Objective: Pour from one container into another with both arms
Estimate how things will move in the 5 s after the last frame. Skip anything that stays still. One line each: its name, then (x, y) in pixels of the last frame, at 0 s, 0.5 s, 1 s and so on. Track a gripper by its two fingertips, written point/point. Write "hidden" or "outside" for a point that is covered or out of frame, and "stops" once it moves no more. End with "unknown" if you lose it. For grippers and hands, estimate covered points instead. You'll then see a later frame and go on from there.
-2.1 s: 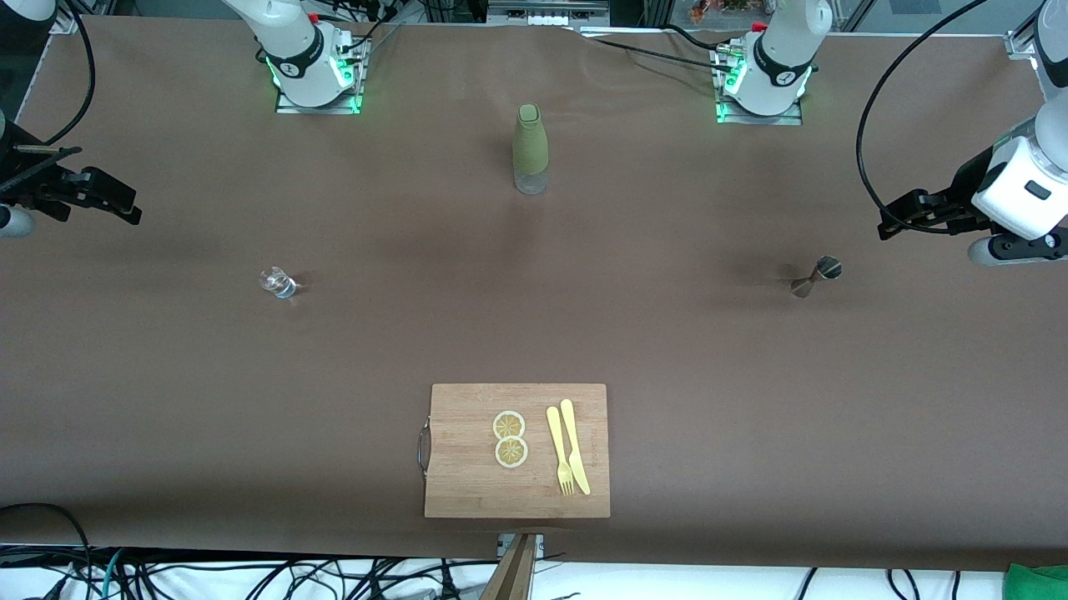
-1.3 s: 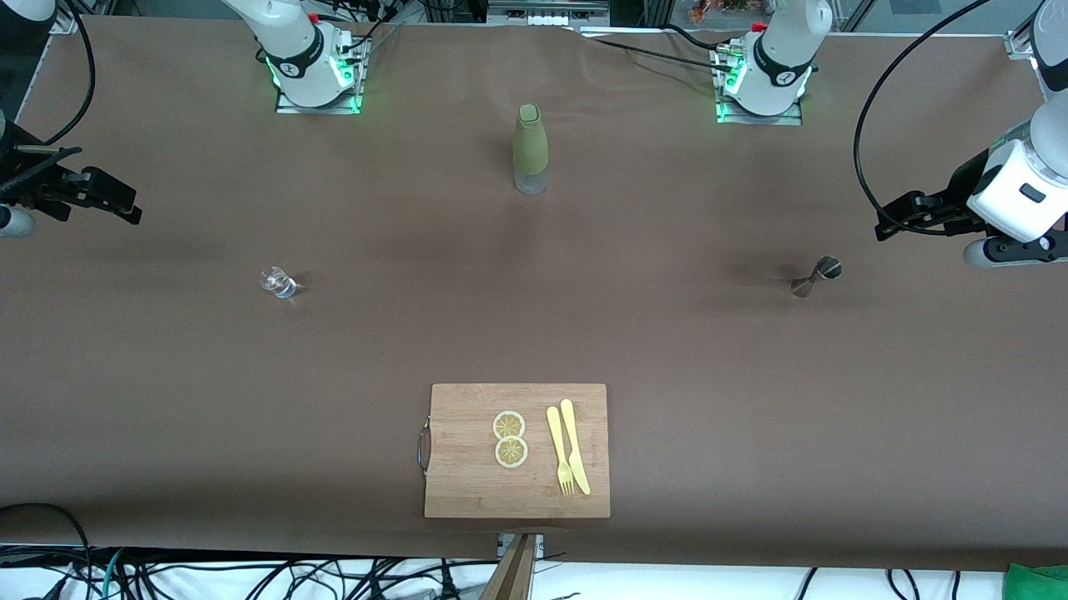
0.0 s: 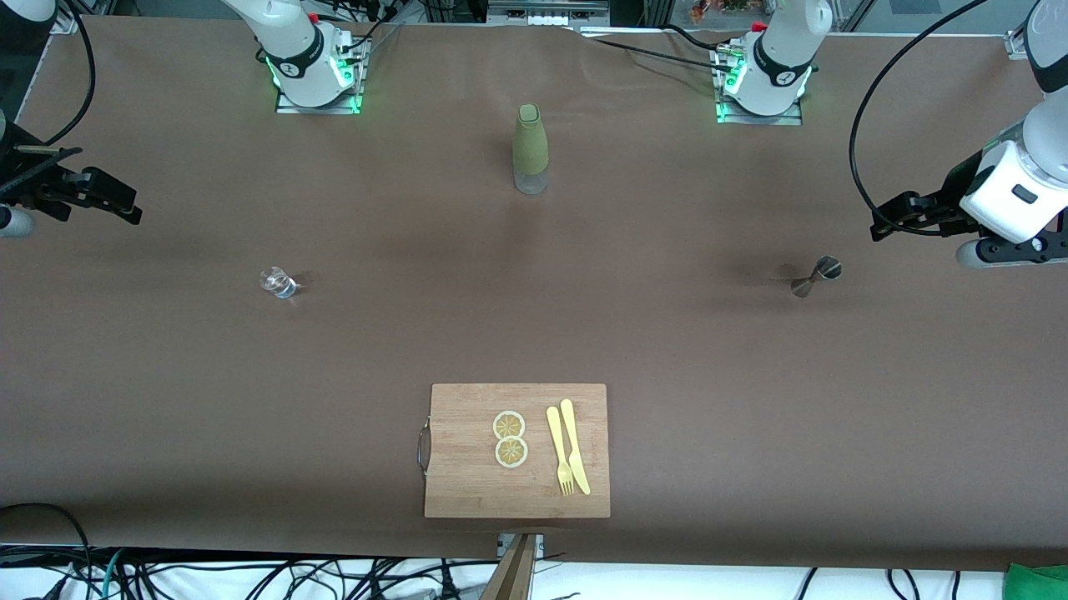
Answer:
robot's left gripper: (875, 234)/(937, 229) (872, 232)/(936, 232) (873, 230)/(937, 232) (882, 226)/(946, 238) (950, 207)/(1009, 242) (960, 193)/(992, 241) (931, 211)/(949, 260) (903, 238)/(912, 284) (874, 248)/(878, 292) (852, 244)/(856, 288) (833, 247)/(837, 290)
robot's right gripper: (68, 216)/(134, 219) (68, 216)/(134, 219) (68, 216)/(134, 219) (69, 216)/(134, 219) (102, 232)/(164, 234) (110, 255)/(167, 235) (128, 274)/(159, 231) (172, 281)/(178, 231) (220, 286)/(217, 239) (246, 290)/(244, 247) (253, 301)/(255, 258)

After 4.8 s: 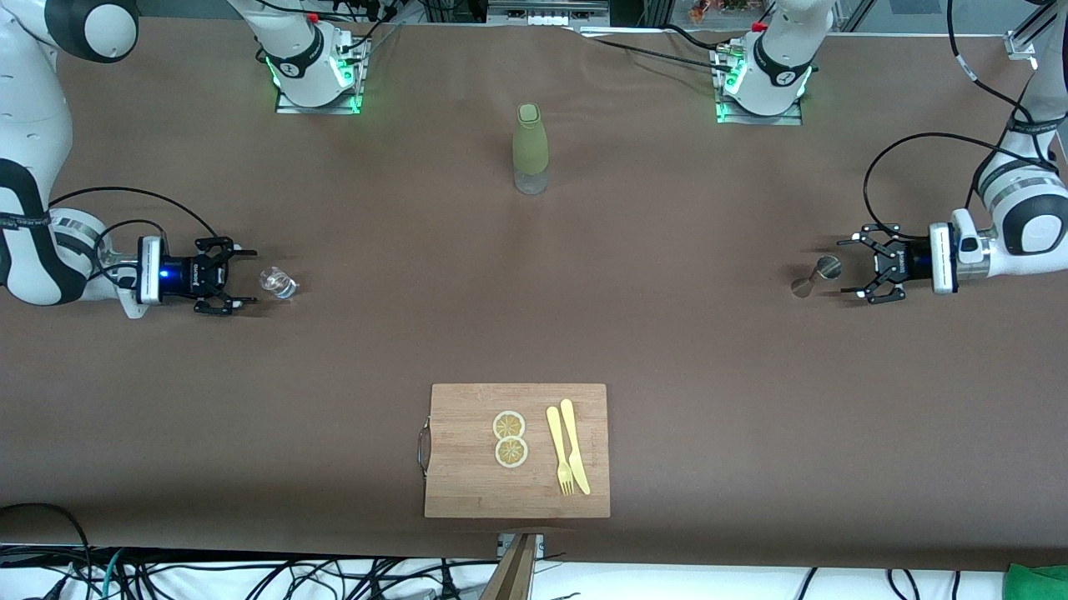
metal jigger: (816, 277) (816, 277) (816, 277) (816, 277) (816, 277) (819, 274) (830, 275) (822, 277) (811, 279) (794, 279) (768, 277)
robot's left gripper: (838, 247)/(842, 290) (825, 251)/(830, 292) (814, 257)/(820, 297) (802, 263)/(807, 296) (798, 273)/(800, 286) (798, 278)/(799, 282) (808, 280)/(808, 284) (811, 281)/(812, 285) (793, 280)/(793, 285) (772, 277)/(772, 282) (743, 275)/(743, 279)
robot's right gripper: (254, 297)/(255, 254) (252, 309)/(255, 266) (268, 314)/(270, 271) (277, 315)/(278, 272) (281, 313)/(281, 271) (288, 310)/(287, 268) (291, 308)/(290, 267) (297, 300)/(296, 270) (302, 293)/(300, 273) stops

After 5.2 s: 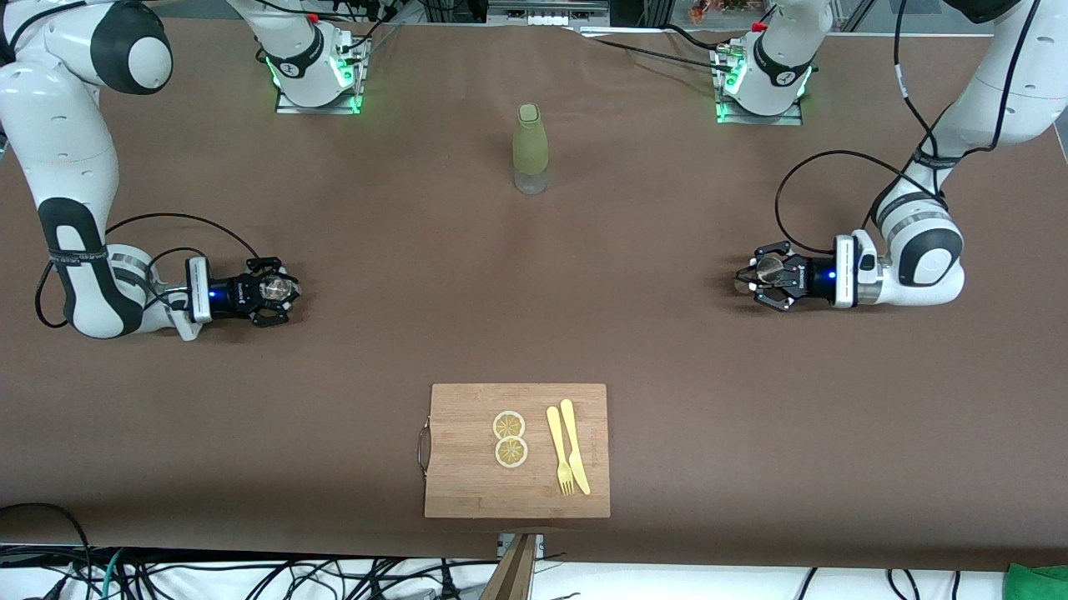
small clear glass: (280, 290) (282, 290) (282, 295) (289, 300) (311, 301) (343, 307) (380, 312) (416, 311) (451, 309) (484, 304) (504, 296)
metal jigger: (759, 277) (749, 277) (735, 278) (709, 280) (670, 277) (635, 273) (606, 269) (578, 264) (566, 268) (559, 279) (557, 285)
robot's left gripper: (734, 274)/(734, 279) (723, 274)/(723, 279) (710, 274)/(710, 279) (681, 277)/(681, 282) (641, 275)/(641, 280) (607, 272)/(607, 277) (579, 271)/(580, 275) (552, 266)/(553, 270) (541, 274)/(542, 278) (534, 287)/(535, 291) (534, 296)/(536, 300)
robot's right gripper: (304, 292)/(302, 279) (308, 289)/(307, 281) (309, 292)/(307, 286) (316, 297)/(314, 291) (337, 297)/(336, 291) (370, 303)/(368, 297) (406, 309)/(405, 303) (441, 310)/(440, 304) (475, 311)/(474, 305) (506, 307)/(506, 300) (525, 301)/(524, 294)

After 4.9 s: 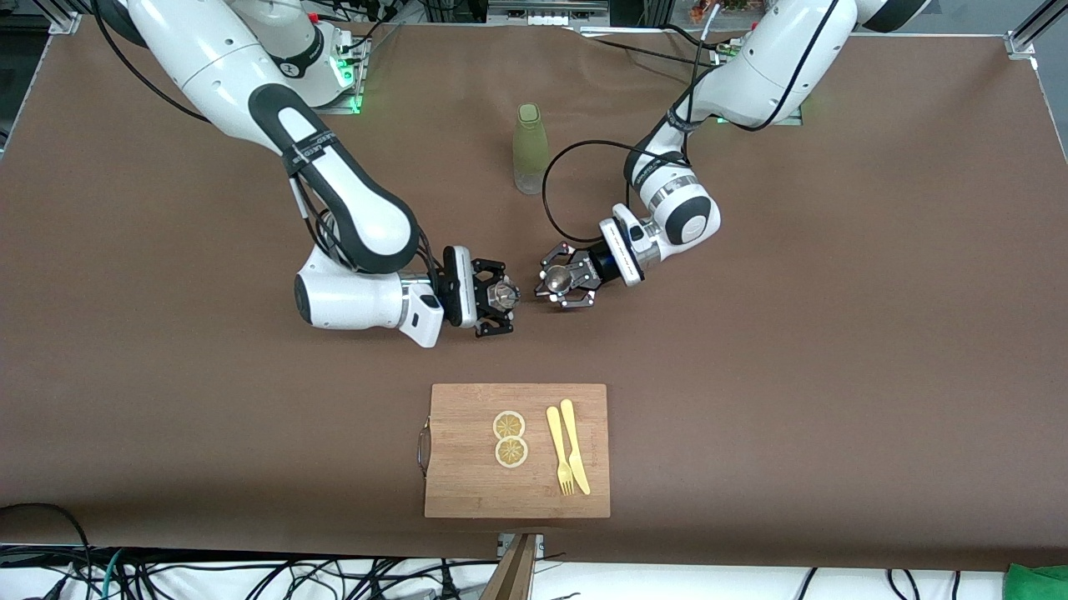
small clear glass: (502, 297) (516, 290) (520, 287) (521, 279) (524, 274) (526, 271) (528, 269) (528, 269) (521, 273) (490, 284) (415, 291)
metal jigger: (557, 285) (554, 287) (548, 284) (547, 283) (544, 285) (543, 285) (541, 285) (541, 285) (541, 286) (550, 293) (575, 311)
robot's left gripper: (533, 294)/(535, 299) (531, 297)/(533, 301) (524, 291)/(526, 295) (525, 293)/(527, 297) (523, 295)/(525, 299) (519, 293)/(521, 297) (518, 294)/(520, 298) (517, 294)/(520, 298) (517, 294)/(519, 298) (524, 301)/(527, 305) (548, 322)/(550, 326)
robot's right gripper: (522, 302)/(521, 295) (532, 297)/(531, 290) (534, 293)/(533, 286) (534, 287)/(533, 280) (531, 281)/(530, 275) (530, 275)/(529, 268) (530, 274)/(529, 268) (529, 275)/(528, 268) (529, 278)/(529, 272) (518, 289)/(518, 282) (448, 295)/(447, 288)

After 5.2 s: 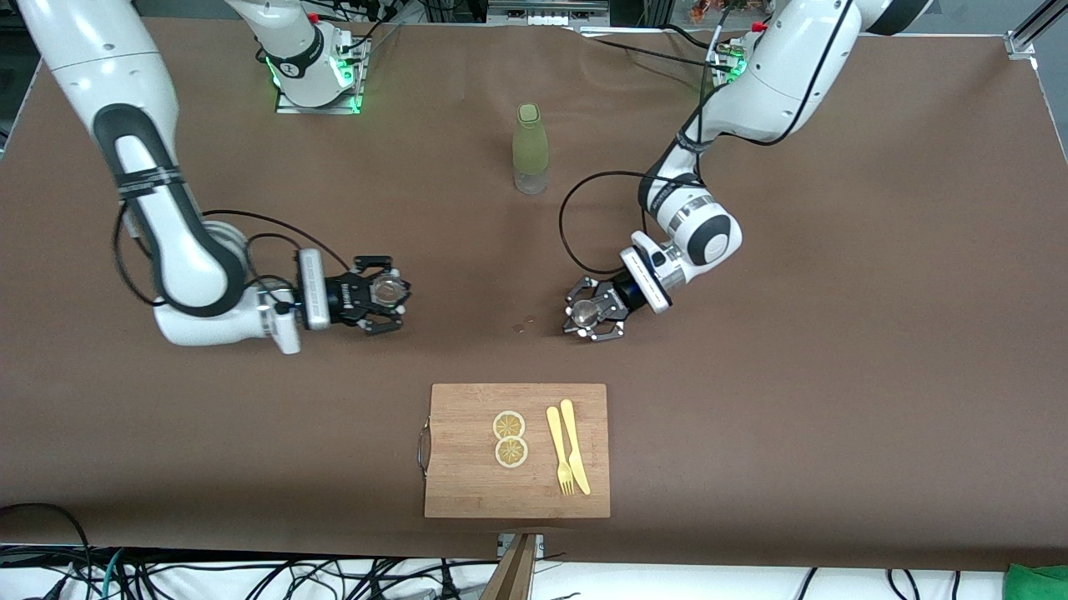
small clear glass: (389, 293) (319, 284) (289, 278) (285, 275) stops
metal jigger: (584, 317) (620, 324) (683, 327) (748, 316) (794, 292) (804, 276) stops
robot's left gripper: (560, 331)/(563, 335) (594, 340)/(597, 344) (659, 341)/(661, 346) (725, 323)/(726, 328) (770, 297)/(772, 301) (784, 282)/(785, 286) (784, 275)/(785, 279) (780, 275)/(781, 279) (779, 267)/(784, 286) (786, 251)/(794, 294) (816, 250)/(823, 292)
robot's right gripper: (420, 293)/(419, 286) (345, 284)/(344, 278) (314, 280)/(314, 275) (313, 276)/(313, 271) (309, 275)/(309, 270) (308, 277)/(308, 268) (294, 292)/(290, 256) (264, 291)/(261, 252) (215, 302)/(213, 259) (180, 314)/(187, 265) (170, 305)/(202, 259)

